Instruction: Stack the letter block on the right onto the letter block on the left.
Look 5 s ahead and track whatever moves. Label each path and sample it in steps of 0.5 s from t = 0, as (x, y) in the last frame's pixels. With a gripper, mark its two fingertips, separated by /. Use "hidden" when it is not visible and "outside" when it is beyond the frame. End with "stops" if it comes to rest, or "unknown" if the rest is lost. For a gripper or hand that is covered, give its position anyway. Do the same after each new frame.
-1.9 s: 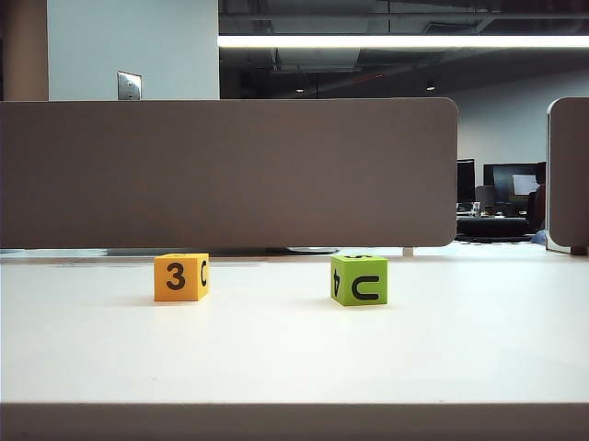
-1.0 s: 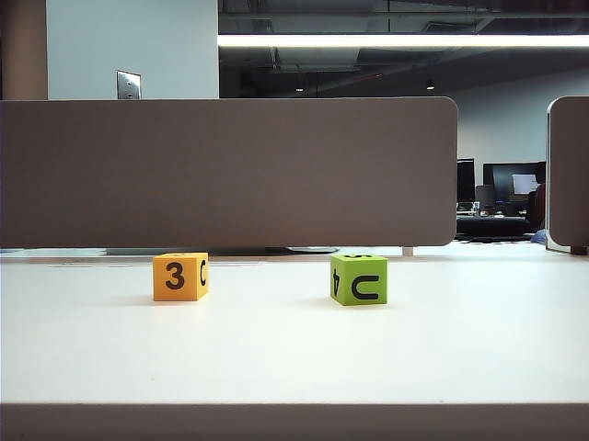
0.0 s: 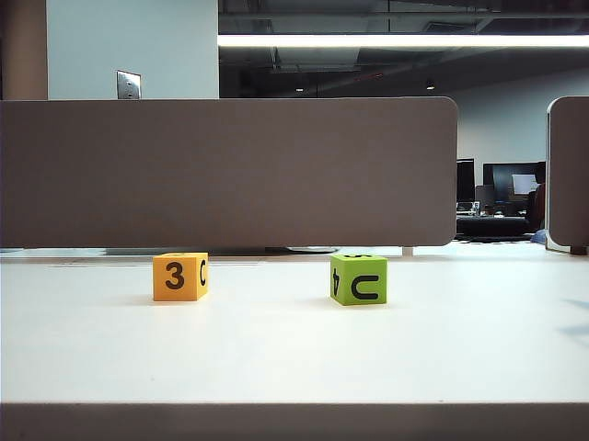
green letter block: (359, 280) (359, 280) (359, 280) (359, 280) (359, 280) (357, 280) (356, 280) (337, 266) (229, 187) (201, 199) (187, 213)
robot's left gripper: outside (33, 76)/(37, 75) (59, 120)/(63, 119) (67, 135)/(88, 130) (71, 129)/(77, 128) (74, 78)/(78, 77) (71, 83)/(75, 81) (71, 83)/(75, 81) (71, 83)/(75, 82) (68, 88)/(72, 86) (67, 88)/(72, 87)
robot's right gripper: outside (460, 92)/(462, 92) (377, 141)/(396, 142) (308, 207)/(368, 210) (309, 228)/(371, 231) (315, 264)/(380, 264) (323, 285)/(384, 283) (325, 268)/(359, 269) (205, 156)/(239, 161) (182, 200)/(216, 202) (167, 224)/(206, 225)

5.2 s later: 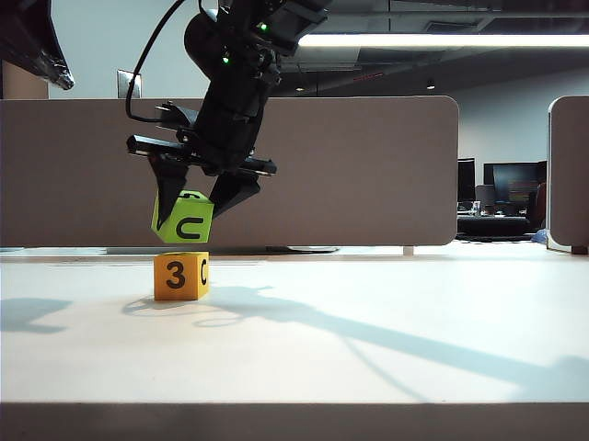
green letter block: (182, 217) (180, 231) stops
robot's left gripper: (67, 88)/(71, 87) (64, 89)/(68, 88) outside outside outside outside outside outside outside outside outside
robot's right gripper: (159, 219)/(204, 221) (151, 167)/(216, 177) (317, 30)/(319, 30) outside outside outside outside outside outside outside outside

